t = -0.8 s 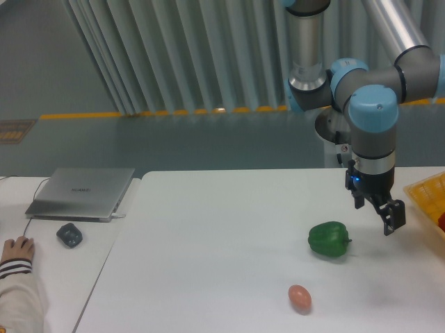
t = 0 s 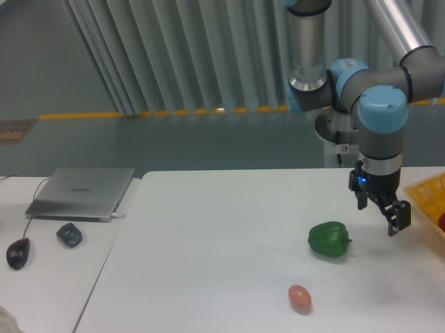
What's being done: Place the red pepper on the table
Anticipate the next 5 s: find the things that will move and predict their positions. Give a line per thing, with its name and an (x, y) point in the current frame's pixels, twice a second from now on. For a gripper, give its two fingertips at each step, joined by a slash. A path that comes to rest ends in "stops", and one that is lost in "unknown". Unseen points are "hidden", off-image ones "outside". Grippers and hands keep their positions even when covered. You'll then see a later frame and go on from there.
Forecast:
red pepper: (444, 222) (444, 222) (444, 222) (444, 222) (444, 222) (444, 222) (444, 222) (444, 222) hidden hidden (388, 251)
gripper: (391, 232)/(363, 208) (407, 233)/(377, 211) (436, 228)/(414, 202) outside outside outside outside outside outside outside/(436, 213) (399, 258)/(382, 244)

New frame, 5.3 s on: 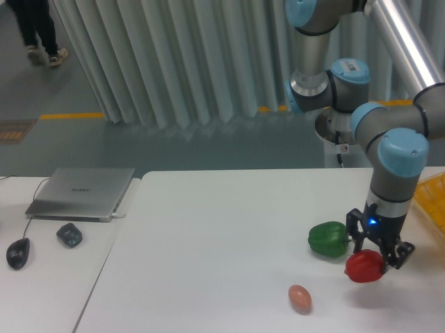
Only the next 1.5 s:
red pepper: (365, 266) (347, 277) (329, 284) (320, 278)
gripper: (380, 268)/(361, 255) (381, 273)/(349, 250) (396, 266)/(361, 245) (411, 258)/(374, 239)

